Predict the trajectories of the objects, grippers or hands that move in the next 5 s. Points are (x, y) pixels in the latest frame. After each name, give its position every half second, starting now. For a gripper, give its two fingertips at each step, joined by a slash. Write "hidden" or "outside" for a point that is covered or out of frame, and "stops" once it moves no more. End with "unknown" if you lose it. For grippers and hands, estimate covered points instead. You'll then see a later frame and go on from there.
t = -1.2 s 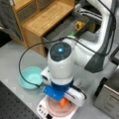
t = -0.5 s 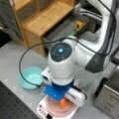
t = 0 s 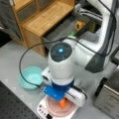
orange toy carrot: (62, 102) (62, 102) (63, 98) (65, 94) (66, 90) (66, 83) (67, 74) (67, 65) (67, 57) (65, 49) (64, 43)
gripper: (61, 94)/(67, 98) (61, 93)/(67, 97) (61, 89)/(68, 93) (62, 86)/(69, 89) (62, 82)/(69, 84) (61, 75)/(69, 77) (61, 68)/(69, 68) (59, 61)/(66, 58) (59, 54)/(64, 50) (56, 48)/(61, 44) (56, 42)/(60, 37)

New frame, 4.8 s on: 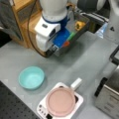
orange toy carrot: (64, 45) (64, 40) (64, 35) (64, 36) (63, 37) (62, 40) (61, 44) (61, 44) (61, 44) (61, 44) hidden
gripper: (55, 44)/(60, 39) (56, 39)/(61, 34) (57, 34)/(62, 30) (56, 34)/(61, 30) (56, 36)/(61, 32) (53, 38)/(63, 30) (53, 37)/(64, 29) (55, 38)/(68, 32) (61, 40)/(77, 38) (66, 43)/(83, 45) (67, 50)/(83, 56)

